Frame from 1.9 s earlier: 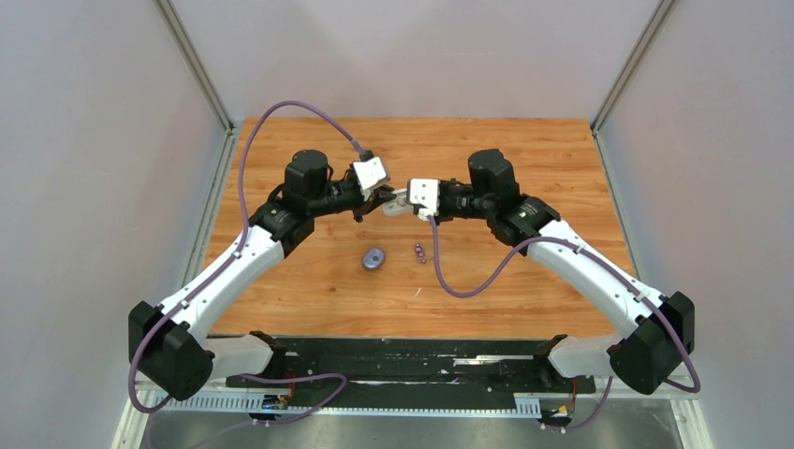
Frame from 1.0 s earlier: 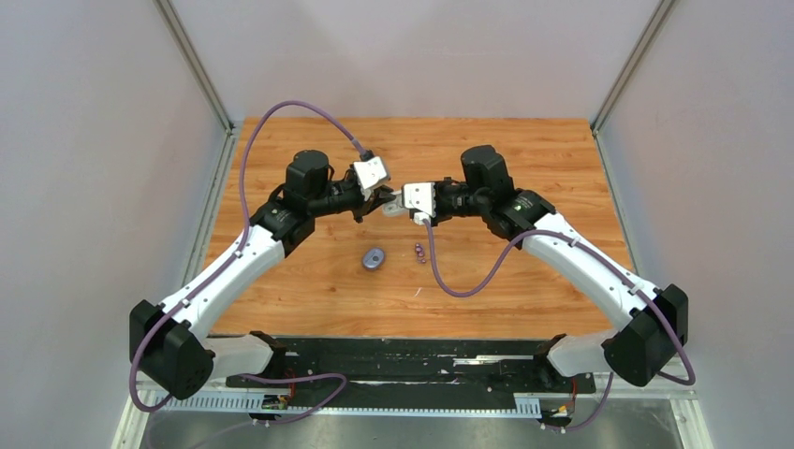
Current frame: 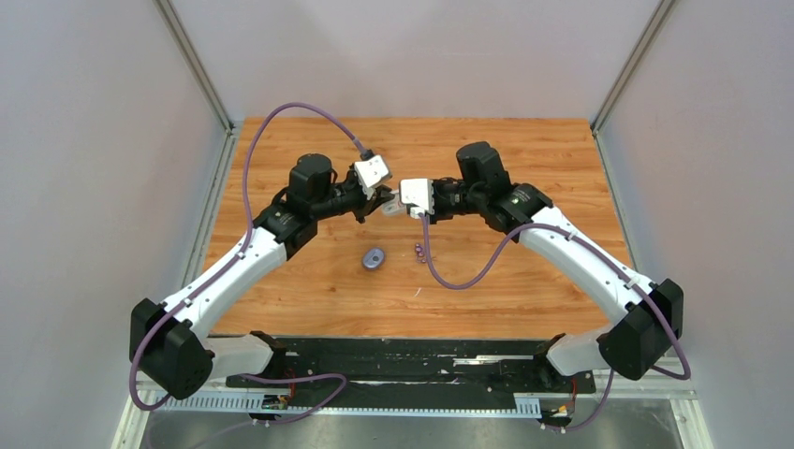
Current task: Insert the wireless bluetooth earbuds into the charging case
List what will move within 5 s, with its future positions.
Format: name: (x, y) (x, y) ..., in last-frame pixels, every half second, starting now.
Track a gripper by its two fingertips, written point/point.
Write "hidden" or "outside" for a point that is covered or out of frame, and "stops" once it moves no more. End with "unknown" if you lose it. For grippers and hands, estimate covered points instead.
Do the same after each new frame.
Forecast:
white charging case: (393, 205) (393, 205) (395, 203) (402, 195) (410, 187) (413, 186) (416, 185) (416, 184) (417, 184) (423, 180) (429, 175)
robot's left gripper: (391, 191)/(393, 193) (393, 194)/(394, 196) (394, 192)/(395, 194) (399, 185)/(400, 187) (406, 174)/(406, 176) (409, 173)/(410, 175) (411, 175)/(412, 177) (404, 157)/(416, 177) (412, 145)/(422, 174) (417, 175)/(420, 199) (411, 171)/(417, 197)
robot's right gripper: (408, 206)/(408, 202) (407, 210)/(407, 200) (409, 213)/(409, 195) (429, 207)/(435, 186) (422, 208)/(421, 194) (422, 195)/(420, 187) (420, 191)/(420, 189) (421, 192)/(420, 189) (423, 190)/(422, 187) (423, 187)/(423, 184) (434, 181)/(435, 179)

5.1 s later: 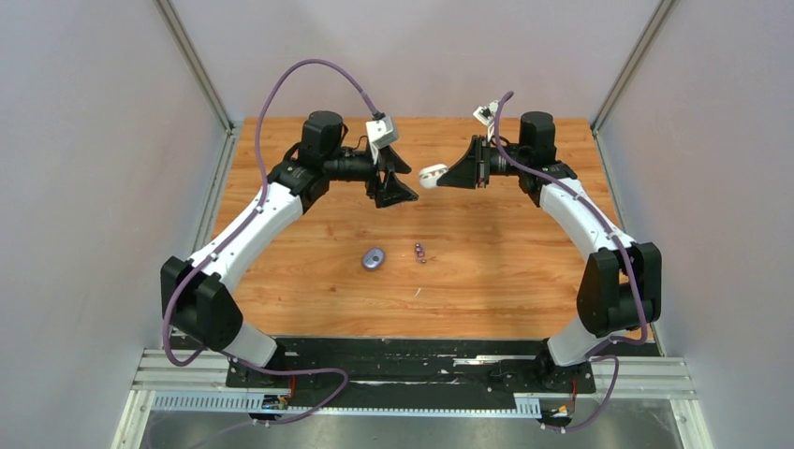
robot's left gripper: (411, 171)/(418, 196) (428, 172)/(433, 199) (430, 172)/(435, 192) (431, 167)/(439, 194) (406, 157)/(420, 200) (417, 150)/(430, 192) (424, 159)/(432, 197) (429, 160)/(432, 180) (427, 154)/(433, 185) (409, 143)/(419, 180) (421, 158)/(428, 187)

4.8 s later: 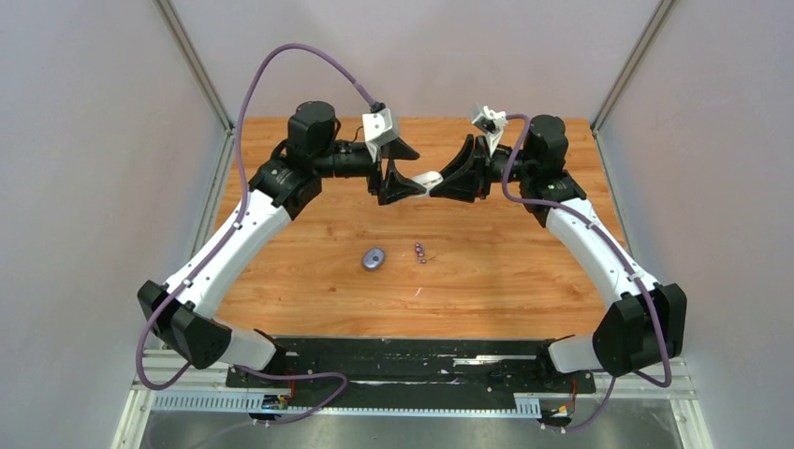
white charging case: (426, 184) (425, 187) (426, 186) (425, 194) (417, 187) (412, 184) stops
robot's left gripper: (420, 157)/(426, 189) (419, 155)/(427, 183) (410, 145)/(421, 173) (397, 154)/(401, 182) (399, 169)/(399, 196) (400, 161)/(404, 187) (400, 159)/(404, 185) (402, 162)/(404, 194) (401, 162)/(406, 192) (402, 162)/(406, 187) (397, 146)/(401, 183)
robot's right gripper: (429, 191)/(429, 184) (428, 195)/(427, 188) (430, 195)/(430, 187) (429, 207)/(429, 197) (421, 196)/(421, 186) (416, 194)/(416, 184) stops

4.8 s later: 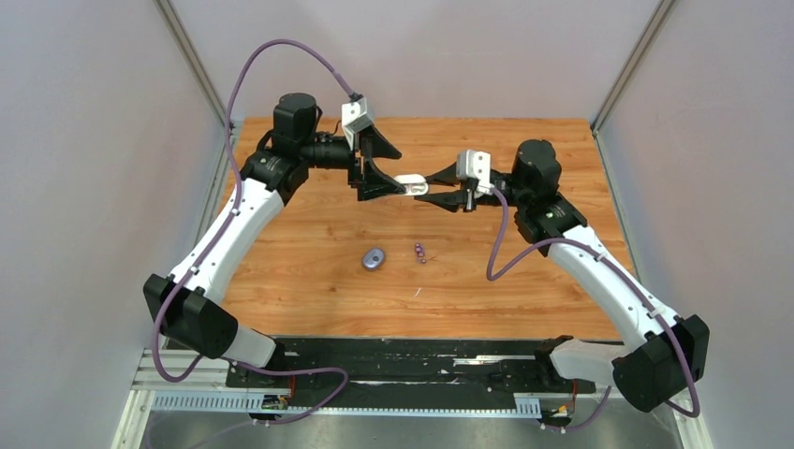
white charging case: (411, 185) (406, 183) (421, 180) (446, 181) (478, 243) (481, 254) stops
purple charging case: (373, 258) (373, 258) (373, 258) (373, 258) (373, 258) (373, 258) (373, 258) (373, 258) (373, 259) (386, 228) (404, 180)
robot's left gripper: (400, 156)/(405, 187) (401, 163)/(401, 203) (402, 170)/(402, 211) (379, 155)/(391, 193) (340, 196)/(368, 207) (329, 207)/(357, 210) (308, 205)/(334, 203) (296, 205)/(323, 201) (303, 207)/(327, 202) (317, 204)/(336, 197) (379, 171)/(386, 183)
robot's right gripper: (415, 195)/(415, 185) (410, 192)/(411, 184) (412, 179)/(414, 173) (451, 185)/(454, 183) (476, 253)/(481, 256) (497, 209)/(514, 216) (407, 224)/(403, 203) (388, 264)/(371, 242) (381, 267)/(368, 252) (395, 260)/(388, 247) (409, 176)/(414, 156)

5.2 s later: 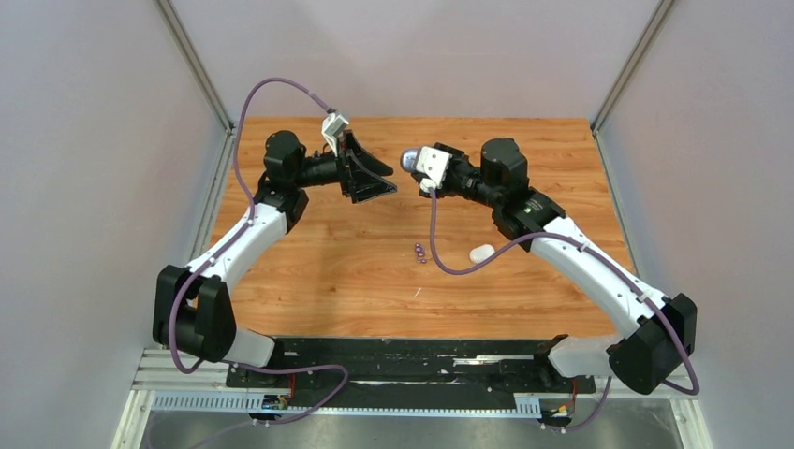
purple charging case: (411, 160) (409, 166) (409, 161) (408, 161) (408, 162) (411, 171) (411, 178) (411, 176) (412, 175) (418, 185) (417, 178)
robot's left gripper: (392, 170)/(396, 185) (406, 165)/(408, 178) (408, 164)/(409, 175) (411, 161)/(411, 174) (415, 167)/(415, 173) (415, 174)/(414, 182) (417, 184)/(414, 193) (417, 180)/(416, 189) (417, 180)/(416, 189) (420, 191)/(418, 199) (421, 184)/(420, 192)
robot's right gripper: (412, 173)/(419, 153) (408, 183)/(414, 164) (407, 175)/(414, 156) (405, 176)/(413, 157) (405, 175)/(413, 156) (430, 183)/(442, 150) (416, 201)/(420, 184) (420, 181)/(427, 171) (424, 168)/(431, 160) (425, 160)/(433, 147) (427, 183)/(434, 167)

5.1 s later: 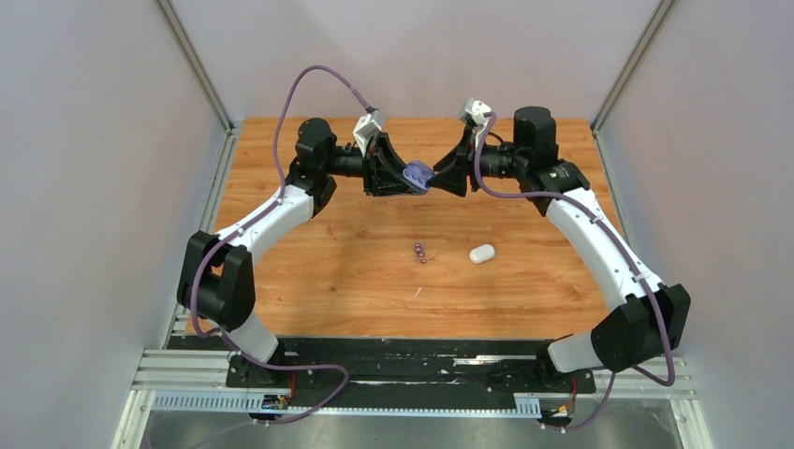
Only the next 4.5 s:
purple charging case: (417, 176) (416, 174) (413, 191) (409, 196) (405, 196) (401, 196) (401, 198) (401, 198) (395, 195) (389, 192)
robot's left gripper: (421, 183)/(420, 190) (421, 181)/(419, 189) (402, 153)/(406, 176) (403, 165)/(407, 181) (409, 178)/(411, 188) (408, 182)/(410, 190) (407, 184)/(408, 193) (406, 187)/(407, 192) (404, 188)/(405, 194) (396, 186)/(398, 191)
robot's right gripper: (428, 181)/(433, 169) (426, 177)/(427, 175) (426, 186)/(427, 184) (418, 189)/(418, 187) (412, 190)/(412, 187) (412, 189)/(413, 186) (411, 190)/(411, 188) (411, 192)/(411, 190) (407, 191)/(411, 179) (424, 184)/(434, 164)

